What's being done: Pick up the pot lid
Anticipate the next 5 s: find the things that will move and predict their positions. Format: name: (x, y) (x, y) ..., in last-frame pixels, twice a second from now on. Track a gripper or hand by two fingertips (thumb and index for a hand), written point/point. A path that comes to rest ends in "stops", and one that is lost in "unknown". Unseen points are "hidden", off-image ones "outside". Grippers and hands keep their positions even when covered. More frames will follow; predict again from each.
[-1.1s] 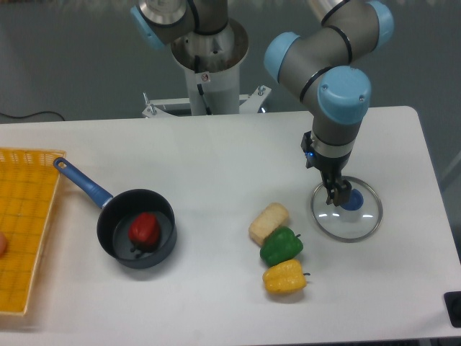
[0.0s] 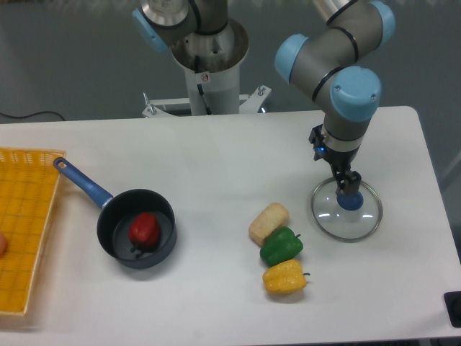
dark saucepan with blue handle: (128, 222) (128, 222) (128, 222) (128, 222) (128, 222) (128, 222) (128, 222) (128, 222) (128, 222) (128, 222) (161, 213)
red bell pepper: (144, 231) (144, 231) (144, 231) (144, 231) (144, 231) (144, 231) (144, 231) (144, 231) (144, 231) (144, 231) (174, 222)
human hand: outside outside outside outside outside outside outside outside outside (104, 249)/(81, 251) (151, 243)/(132, 230)
gripper: (341, 191)/(320, 160) (347, 192)/(325, 161) (361, 201)/(344, 168) (373, 194)/(338, 173) (376, 203)/(337, 192) (373, 206)/(335, 196) (368, 207)/(331, 197) (369, 206)/(332, 197) (367, 207)/(333, 198) (365, 207)/(335, 199) (363, 206)/(337, 200)

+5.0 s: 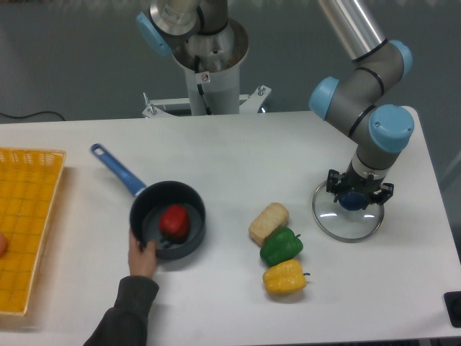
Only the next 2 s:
glass pot lid with blue knob: (348, 209) (349, 209) (349, 201) (344, 193) (335, 192)
gripper: (363, 206)/(337, 200) (362, 205)/(340, 200) (362, 198)/(339, 193) (356, 189)/(333, 184) (346, 188)/(324, 182)

